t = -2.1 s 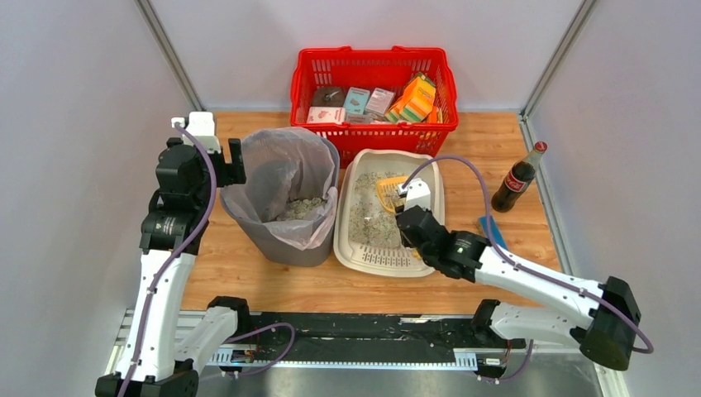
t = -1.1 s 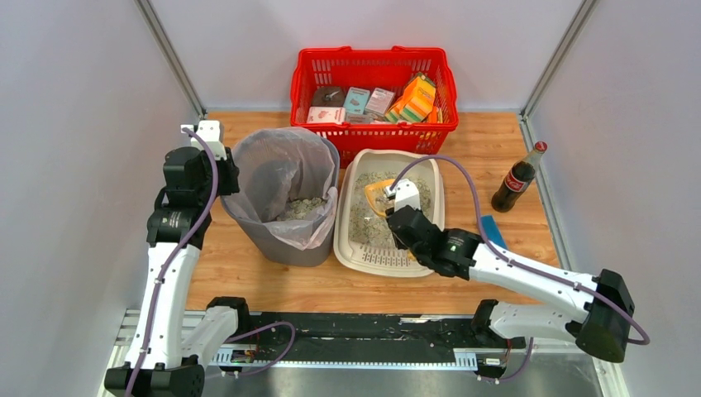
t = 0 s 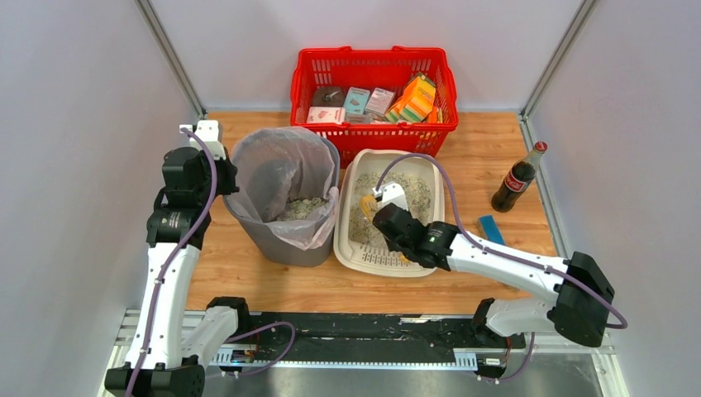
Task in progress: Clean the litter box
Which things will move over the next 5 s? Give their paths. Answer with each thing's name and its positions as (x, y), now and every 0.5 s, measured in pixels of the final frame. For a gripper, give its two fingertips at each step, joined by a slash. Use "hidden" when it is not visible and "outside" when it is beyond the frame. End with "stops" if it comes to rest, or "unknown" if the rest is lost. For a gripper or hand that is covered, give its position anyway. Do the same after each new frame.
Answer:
yellow slotted litter scoop: (383, 222) (390, 212) (398, 199) (399, 183) (365, 159) (317, 158) (309, 158) (308, 170) (304, 173) (309, 170) (313, 198)
robot's right gripper: (389, 233)/(396, 230) (393, 232)/(400, 229) (399, 222)/(406, 219) (411, 195)/(419, 192) (368, 175)/(376, 169) (331, 171)/(336, 164) (327, 166)/(330, 158) (323, 183)/(323, 176) (326, 175)/(325, 171) (327, 176)/(325, 172) (341, 202)/(339, 197)

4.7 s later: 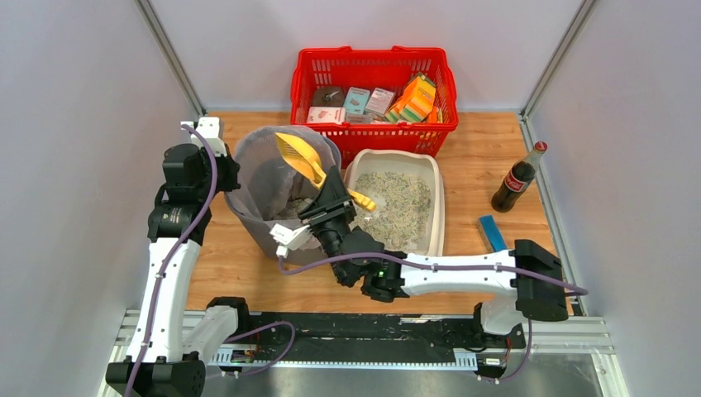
yellow slotted litter scoop: (314, 168) (312, 224) (312, 218) (312, 211) (313, 200) (340, 164) (380, 155) (400, 180) (398, 193) (386, 196) (385, 197)
robot's left gripper: (237, 165)/(238, 165) (241, 163)/(241, 163) (240, 164)/(240, 164) (240, 164)/(241, 164) (239, 165)/(240, 165) (231, 168)/(254, 169) (224, 169)/(250, 170) (220, 165)/(247, 167) stops
robot's right gripper: (334, 173)/(332, 169) (340, 226)/(338, 222) (340, 210)/(340, 209) (344, 200)/(344, 199) (341, 214)/(342, 213) (352, 181)/(353, 180) (383, 175)/(384, 174) (391, 205)/(392, 205) (387, 211)/(387, 211) (376, 213)/(377, 214) (376, 210)/(377, 211)

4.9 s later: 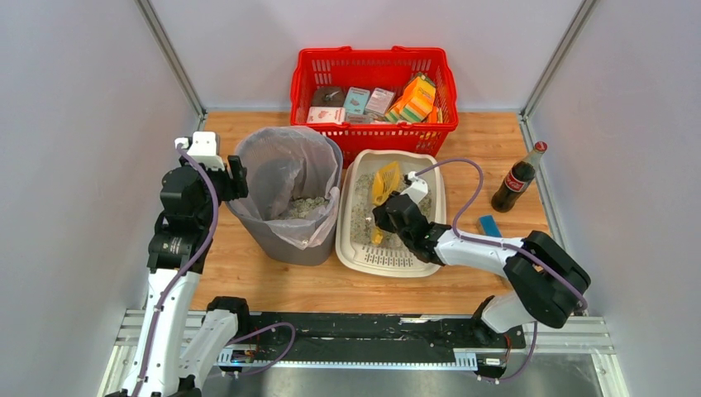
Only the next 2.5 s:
robot's left gripper: (217, 167)/(245, 167) (220, 169)/(247, 170) (220, 169)/(248, 170) (213, 169)/(242, 169) (178, 173)/(212, 171) (183, 190)/(217, 187)
robot's right gripper: (375, 210)/(376, 210) (378, 214)/(384, 215) (376, 207)/(397, 210) (382, 189)/(412, 187) (430, 168)/(466, 168) (449, 172)/(488, 170)

